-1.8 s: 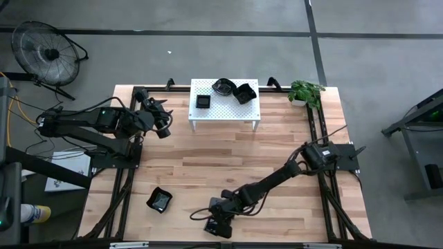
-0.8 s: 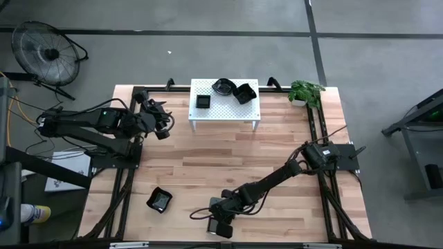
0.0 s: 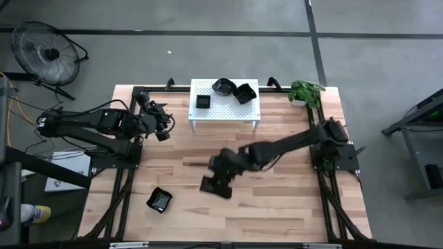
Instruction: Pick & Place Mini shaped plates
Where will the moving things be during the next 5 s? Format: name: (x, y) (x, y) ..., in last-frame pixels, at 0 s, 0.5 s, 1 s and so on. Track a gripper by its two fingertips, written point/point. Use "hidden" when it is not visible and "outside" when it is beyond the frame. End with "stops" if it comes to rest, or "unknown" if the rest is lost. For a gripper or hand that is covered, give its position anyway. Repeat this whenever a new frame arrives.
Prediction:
small black square dish: (207, 185) (198, 124) (200, 108) (201, 96) (201, 98) (202, 100) stops
robot's left gripper: (167, 103)/(172, 112) (165, 102)/(170, 111) (159, 99)/(165, 108) (157, 100)/(162, 109) (157, 101)/(163, 110) stops
robot's right gripper: (212, 181)/(212, 181) (204, 123)/(204, 122) (203, 94)/(204, 94) (209, 97)/(209, 97) (209, 101)/(209, 101) (207, 102)/(208, 102) (206, 102)/(207, 102) (205, 103)/(207, 103) (204, 103)/(208, 103) (204, 103)/(208, 103) (210, 100)/(214, 99)

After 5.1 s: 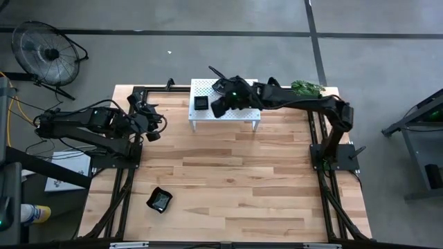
black flared dish: (159, 200) (159, 200) (159, 200) (159, 200) (159, 200) (159, 200) (159, 200) (158, 201) (158, 202) (175, 185) (193, 166)
robot's left gripper: (158, 104)/(163, 113) (161, 112)/(164, 121) (157, 135)/(159, 144) (157, 161)/(159, 169) (152, 181)/(156, 189) (152, 189)/(157, 196) (152, 191)/(157, 198) (154, 194)/(156, 197) (155, 195)/(155, 195) (172, 177)/(172, 177) (183, 162)/(183, 162)
robot's right gripper: (214, 102)/(218, 100) (232, 113)/(235, 109) (235, 137)/(237, 132) (242, 154)/(245, 149) (246, 164)/(248, 158) (247, 164)/(249, 158) (247, 164)/(248, 158) (247, 164)/(248, 158) (247, 164)/(248, 158) (254, 157)/(258, 152) (243, 169)/(247, 164)

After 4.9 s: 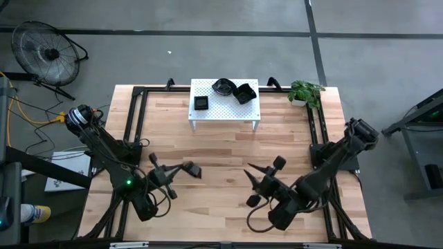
black flared dish: (192, 169) (197, 151) (201, 136) (223, 130) (229, 129) (233, 128) (233, 128) (233, 128) (233, 129) (236, 126) (244, 116)
robot's left gripper: (184, 166)/(184, 166) (188, 149)/(188, 149) (190, 134)/(190, 134) (213, 126)/(213, 126) (225, 124)/(225, 124) (225, 124)/(225, 124) (225, 124)/(225, 124) (226, 125)/(226, 125) (227, 126)/(228, 128) (223, 122)/(228, 129) (222, 124)/(226, 132)
robot's right gripper: (245, 168)/(249, 163) (238, 168)/(241, 162) (239, 161)/(242, 157) (233, 156)/(237, 152) (238, 143)/(243, 139) (235, 136)/(240, 133) (237, 132)/(239, 130) (239, 130)/(239, 130) (239, 130)/(239, 130) (241, 128)/(241, 128) (246, 122)/(246, 122)

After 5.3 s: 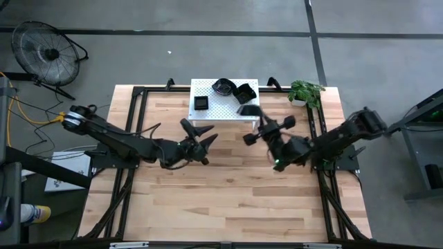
black flared dish: (249, 111) (270, 93) (255, 97) (244, 89) (244, 86) (244, 88) (244, 90) stops
robot's left gripper: (214, 126)/(218, 134) (210, 128)/(212, 136) (213, 132)/(215, 140) (212, 133)/(214, 141) (204, 130)/(206, 139) (193, 134)/(194, 143) (183, 138)/(183, 148) stops
robot's right gripper: (258, 111)/(258, 111) (283, 92)/(283, 92) (262, 97)/(262, 97) (251, 85)/(251, 85) (249, 83)/(249, 83) (251, 79)/(251, 79) (252, 86)/(252, 86) (253, 87)/(253, 87) stops

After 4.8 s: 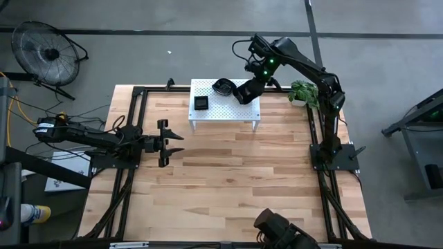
robot's left gripper: (184, 140)/(184, 149) (184, 140)/(184, 149) (184, 140)/(184, 149) (182, 136)/(183, 145) (178, 133)/(179, 142) (178, 133)/(179, 141) (175, 130)/(177, 138) stops
robot's right gripper: (253, 89)/(253, 89) (252, 91)/(253, 90) (253, 90)/(254, 87) (253, 85)/(254, 83) (258, 98)/(259, 95) (267, 114)/(268, 111) (267, 126)/(267, 123) (271, 128)/(272, 125) (275, 130)/(276, 127) stops

